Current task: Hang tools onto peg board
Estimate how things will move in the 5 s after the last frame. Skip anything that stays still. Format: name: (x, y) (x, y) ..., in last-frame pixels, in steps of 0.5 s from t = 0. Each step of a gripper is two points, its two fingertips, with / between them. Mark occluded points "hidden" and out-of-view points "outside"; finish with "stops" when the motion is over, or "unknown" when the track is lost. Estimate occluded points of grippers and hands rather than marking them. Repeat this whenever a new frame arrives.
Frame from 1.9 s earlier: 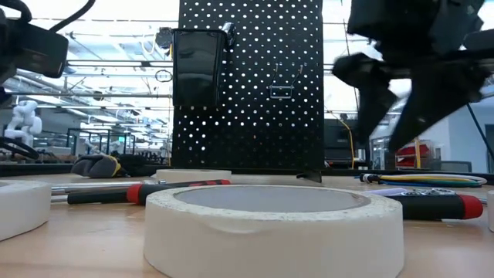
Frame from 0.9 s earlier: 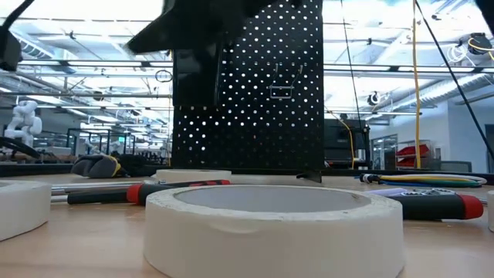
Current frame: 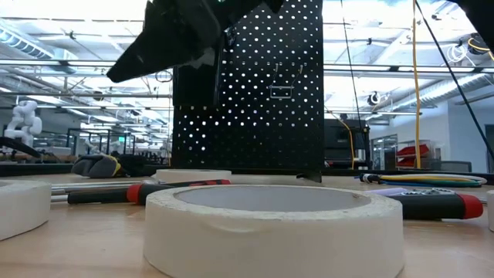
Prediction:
black marker pen: (86, 188) (86, 188) (99, 186) (104, 186) stops
robot's left gripper: outside outside (81, 176)/(61, 178) (117, 153)/(102, 149) (74, 158)/(63, 156) (102, 176)/(97, 177) (124, 180)/(121, 178) (105, 170)/(98, 167) (64, 176)/(47, 174) (59, 175)/(41, 172) (68, 171)/(53, 168)
robot's right gripper: (113, 76)/(116, 78) (131, 93)/(133, 95) (147, 105)/(147, 108) (138, 96)/(135, 97) (97, 98)/(92, 94) (110, 113)/(97, 103) (106, 161)/(90, 145) (81, 143)/(73, 130) (82, 158)/(78, 149) (81, 191)/(78, 183) (92, 194)/(91, 193)

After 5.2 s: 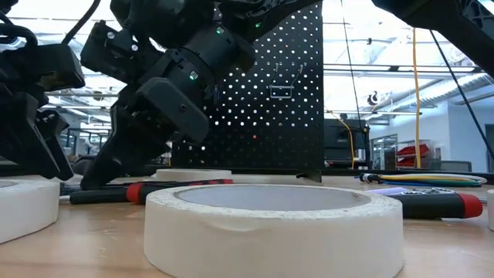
black marker pen: (104, 188) (109, 187) (113, 186) (119, 186) (128, 183) (137, 183) (140, 176) (146, 132) (157, 76) hidden hidden
robot's left gripper: (67, 171)/(53, 167) (61, 166)/(45, 161) (65, 162)/(49, 155) (66, 161)/(50, 154) (69, 159)/(55, 152) (80, 145)/(67, 136) (93, 98)/(81, 80) (105, 57)/(99, 33) outside outside outside
robot's right gripper: (99, 191)/(99, 190) (120, 179)/(120, 179) (123, 164)/(123, 163) (163, 178)/(160, 176) (185, 198)/(184, 197) (195, 204)/(195, 203) (190, 175)/(190, 174) (189, 153)/(189, 153) (198, 36)/(198, 37) outside outside

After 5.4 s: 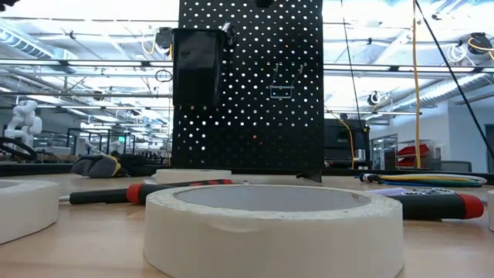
robot's right gripper: outside outside outside (204, 5)/(204, 5) (205, 4)/(205, 4) outside outside outside outside outside outside

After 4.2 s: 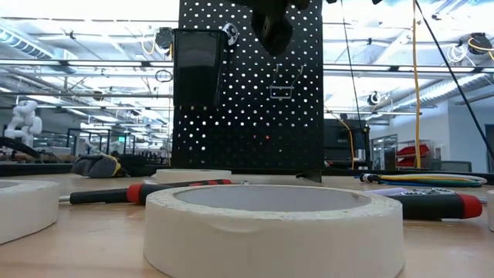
white masking tape roll: (11, 212) (11, 212) (11, 212) (11, 212) (11, 212) (11, 212) (18, 214) (36, 221) (44, 224) stops
tool with black and red handle: (181, 185) (181, 185) (181, 185) (181, 185) (181, 185) (181, 185) (181, 185) (185, 185) (234, 184) (260, 184) (262, 184)
robot's left gripper: outside outside outside outside outside outside outside outside (90, 184)/(73, 185) (105, 154)/(89, 149) (89, 103)/(72, 94)
robot's right gripper: outside outside outside outside outside outside outside outside outside (209, 23)/(209, 23) (157, 39)/(163, 59)

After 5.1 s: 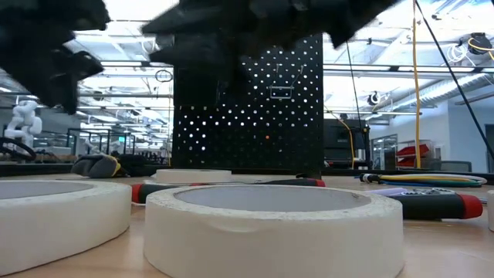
robot's left gripper: (73, 107)/(53, 100) (36, 130)/(4, 128) (25, 146)/outside (25, 141)/outside (31, 140)/outside (36, 140)/outside (40, 138)/(3, 137) (41, 138)/(5, 137) (48, 136)/(15, 136) (78, 134)/(51, 137) (64, 144)/(30, 146)
robot's right gripper: (138, 25)/(145, 49) (87, 74)/(100, 88) (75, 123)/(93, 131) (89, 144)/(109, 148) (89, 143)/(109, 147) (89, 156)/(108, 159) (88, 191)/(108, 190) (124, 204)/(130, 203) (127, 206)/(129, 205) (118, 201)/(121, 201) (101, 199)/(105, 200)

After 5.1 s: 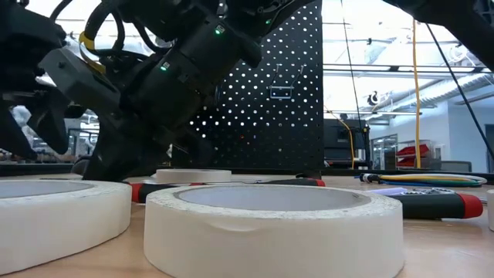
robot's left gripper: (66, 144)/(32, 147) (62, 185)/(29, 192) (42, 194)/(23, 197) (33, 196)/(28, 197) (19, 200)/(14, 200) outside outside outside outside (12, 186)/outside (16, 194)/outside
robot's right gripper: (100, 198)/(103, 199) (92, 196)/(96, 197) (93, 179)/(104, 182) (87, 171)/(97, 174) (105, 159)/(114, 158) (109, 167)/(121, 157) (94, 165)/(108, 154) (89, 196)/(104, 185) (103, 201)/(108, 198) (92, 210)/(98, 209) (91, 213)/(97, 214)

